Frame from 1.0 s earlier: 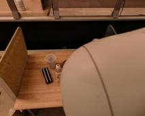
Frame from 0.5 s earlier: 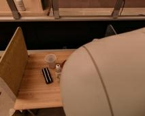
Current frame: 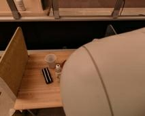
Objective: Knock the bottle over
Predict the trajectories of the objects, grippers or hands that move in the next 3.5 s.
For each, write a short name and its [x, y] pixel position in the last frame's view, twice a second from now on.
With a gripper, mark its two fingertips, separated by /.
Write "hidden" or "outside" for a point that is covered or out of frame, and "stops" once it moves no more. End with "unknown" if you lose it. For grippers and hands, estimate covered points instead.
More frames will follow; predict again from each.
robot's right gripper: [93, 61]/[78, 65] [93, 62]/[78, 65] [89, 63]/[82, 64] [81, 67]/[80, 67] [75, 71]/[75, 72] [75, 71]/[74, 72] [67, 79]/[67, 80] [60, 83]/[60, 83]

